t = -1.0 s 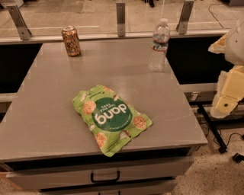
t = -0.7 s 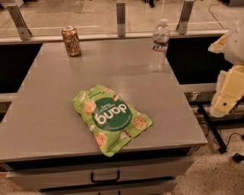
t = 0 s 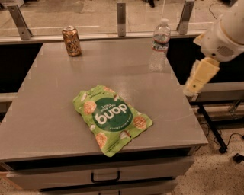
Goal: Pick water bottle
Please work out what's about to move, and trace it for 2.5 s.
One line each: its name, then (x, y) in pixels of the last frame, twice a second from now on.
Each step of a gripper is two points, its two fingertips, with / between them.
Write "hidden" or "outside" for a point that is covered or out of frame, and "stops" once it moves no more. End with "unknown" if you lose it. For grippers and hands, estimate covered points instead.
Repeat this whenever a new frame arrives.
clear plastic water bottle: (160, 46) (160, 46) (160, 46) (160, 46) (154, 41) (145, 33)
robot gripper: (188, 95)/(185, 91) (173, 78)/(171, 74) (160, 66)/(162, 61) (154, 60)/(156, 54) (145, 52)/(148, 46) (136, 43)/(139, 38)

